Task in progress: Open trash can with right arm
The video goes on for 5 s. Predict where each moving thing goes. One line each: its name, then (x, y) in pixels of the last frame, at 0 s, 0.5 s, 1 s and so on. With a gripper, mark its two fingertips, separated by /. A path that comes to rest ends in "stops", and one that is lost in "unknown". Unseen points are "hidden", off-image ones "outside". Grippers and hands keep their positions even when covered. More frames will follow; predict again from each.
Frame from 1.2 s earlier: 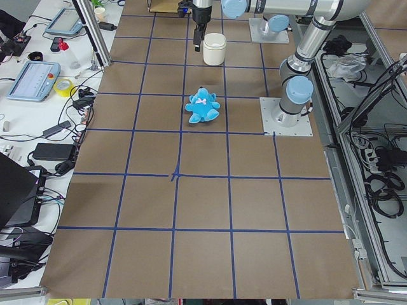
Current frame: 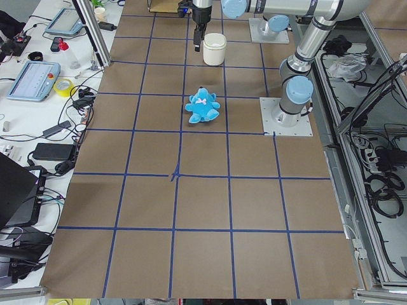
robot's right gripper: outside outside outside outside outside outside (210, 6)/(210, 4) (212, 16)/(212, 16) (213, 25)/(213, 25) (215, 32)/(215, 32) (216, 35)/(216, 34)

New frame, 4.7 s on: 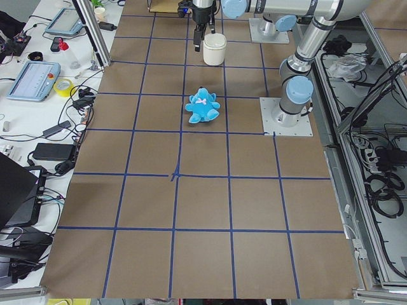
robot's right gripper: (215, 33)/(215, 33) (217, 35)/(217, 35) (214, 32)/(214, 32) (206, 24)/(207, 24) (200, 17)/(201, 9) (197, 2)/outside outside outside stops

